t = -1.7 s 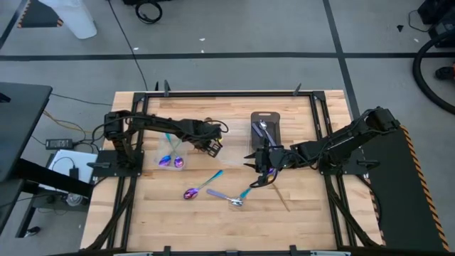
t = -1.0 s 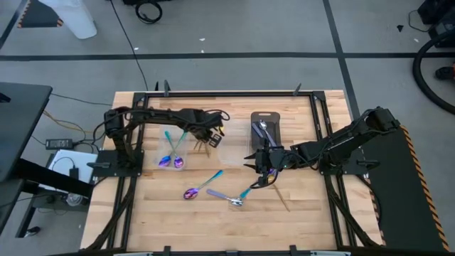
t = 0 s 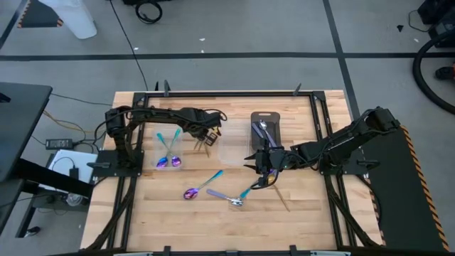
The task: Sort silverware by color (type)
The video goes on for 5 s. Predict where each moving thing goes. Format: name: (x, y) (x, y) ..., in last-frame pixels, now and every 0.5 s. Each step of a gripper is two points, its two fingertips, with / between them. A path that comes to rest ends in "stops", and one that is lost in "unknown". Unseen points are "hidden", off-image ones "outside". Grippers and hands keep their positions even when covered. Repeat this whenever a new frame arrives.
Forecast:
gold spoon: (204, 142) (203, 141) (203, 141) (203, 140) (203, 140) (203, 140) (209, 131) (223, 118) (229, 118) (233, 121) (232, 131)
robot's left gripper: (198, 132)/(201, 134) (196, 121)/(200, 125) (198, 120)/(198, 125) (201, 124)/(201, 128) (199, 128)/(199, 128) (197, 128)/(197, 128) (202, 117)/(202, 117) (218, 110)/(218, 111) (229, 113)/(229, 113) (228, 112)/(228, 115) (217, 118)/(217, 123)
robot's right gripper: (244, 165)/(244, 159) (244, 166)/(244, 160) (244, 166)/(244, 160) (244, 165)/(244, 159) (244, 165)/(244, 159) (244, 164)/(244, 159) (236, 145)/(237, 140) (235, 134)/(238, 128) (235, 131)/(238, 126) (237, 129)/(237, 128) (234, 136)/(234, 135)

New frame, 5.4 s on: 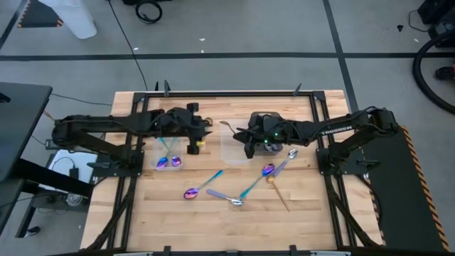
gold spoon: (232, 130) (233, 128) (233, 131) (234, 133) (235, 138) (237, 141) stops
robot's left gripper: (212, 126)/(212, 131) (207, 147)/(207, 152) (202, 158)/(202, 163) (202, 162)/(201, 167) stops
robot's right gripper: (233, 136)/(234, 136) (234, 134)/(235, 134) (228, 141)/(228, 140) (231, 139)/(232, 138) (233, 139)/(234, 138) (230, 138)/(234, 135) (223, 155)/(226, 151) (250, 173)/(254, 169) (268, 184)/(273, 181) (275, 191)/(280, 188) (277, 194)/(278, 194)

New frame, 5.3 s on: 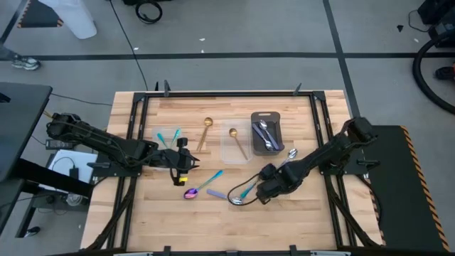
gold spoon: hidden (237, 161) (234, 141) (236, 139) (235, 143) stops
robot's left gripper: (200, 161)/(199, 166) (200, 160)/(200, 165) (200, 160)/(200, 165) (199, 160)/(199, 165) (199, 160)/(199, 165) (199, 160)/(199, 165) (199, 153)/(200, 157) (200, 140)/(202, 144) (203, 139)/(205, 143) (201, 138)/(203, 142) (202, 132)/(204, 135)
robot's right gripper: (270, 191)/(270, 190) (241, 168)/(241, 168) (227, 140)/(227, 140) (235, 144)/(236, 144) (234, 145)/(237, 143) (233, 142)/(237, 139) (233, 155)/(236, 151) (236, 162)/(240, 158) (235, 165)/(238, 161) (229, 164)/(232, 159) (230, 165)/(233, 160)

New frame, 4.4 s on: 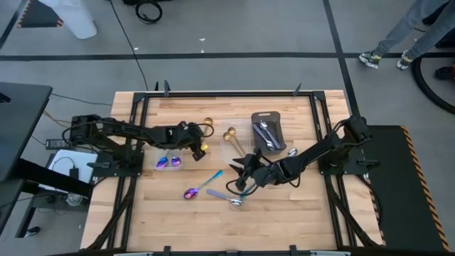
gold spoon: (204, 133) (204, 133) (204, 133) (204, 133) (204, 133) (205, 133) (206, 133) (207, 129) (210, 129) (218, 135) (219, 136)
robot's left gripper: (200, 138)/(202, 142) (203, 134)/(205, 137) (201, 132)/(203, 135) (202, 132)/(204, 135) (202, 132)/(205, 136) (201, 134)/(203, 136) (202, 136)/(202, 137) (202, 130)/(203, 131) (208, 129)/(208, 130) (218, 135)/(218, 136) (220, 137)/(220, 138)
robot's right gripper: (230, 164)/(233, 159) (230, 165)/(233, 160) (231, 165)/(234, 160) (231, 165)/(234, 160) (231, 166)/(234, 160) (231, 166)/(234, 160) (231, 166)/(234, 160) (231, 166)/(234, 161) (230, 162)/(233, 157) (230, 153)/(234, 147) (224, 145)/(229, 136)

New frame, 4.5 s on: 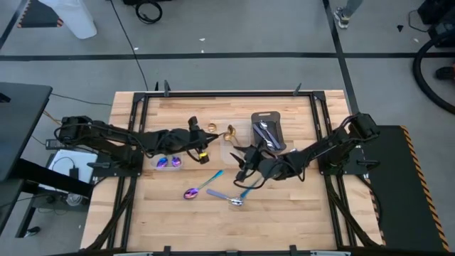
gold spoon: (218, 135) (219, 136) (219, 137) (219, 137) (225, 136) (232, 135) (242, 134) (235, 134) (236, 140) stops
robot's left gripper: (218, 135)/(218, 136) (220, 137)/(220, 138) (222, 136)/(222, 137) (222, 138)/(222, 139) (218, 135)/(220, 143) (210, 139)/(213, 147) stops
robot's right gripper: (230, 153)/(234, 147) (224, 145)/(229, 136) (221, 137)/(227, 127) (221, 133)/(222, 131) (223, 136)/(223, 135) (229, 135)/(230, 134) (236, 134)/(237, 133) (236, 140)/(236, 139) (232, 143)/(232, 143) (234, 140)/(236, 138) (232, 136)/(235, 133)

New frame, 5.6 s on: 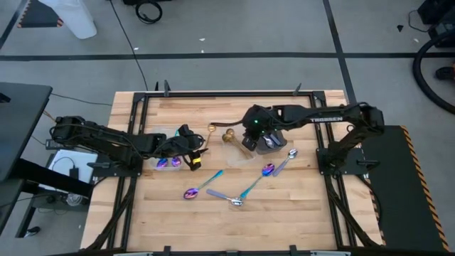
robot's left gripper: (205, 141)/(208, 149) (204, 141)/(207, 148) (204, 140)/(207, 148) (204, 140)/(207, 148) (205, 143)/(207, 151) (203, 156)/(204, 164) (201, 167)/(203, 175) (202, 176)/(203, 183) (201, 176)/(203, 183) (201, 173)/(203, 180) (204, 173)/(206, 179)
robot's right gripper: (243, 135)/(246, 131) (252, 138)/(254, 134) (262, 134)/(265, 131) (273, 146)/(276, 143) (270, 152)/(273, 148) (252, 148)/(254, 144) (248, 152)/(250, 147) (244, 159)/(246, 154) (232, 168)/(234, 163) (230, 164)/(232, 159) (231, 164)/(233, 159)

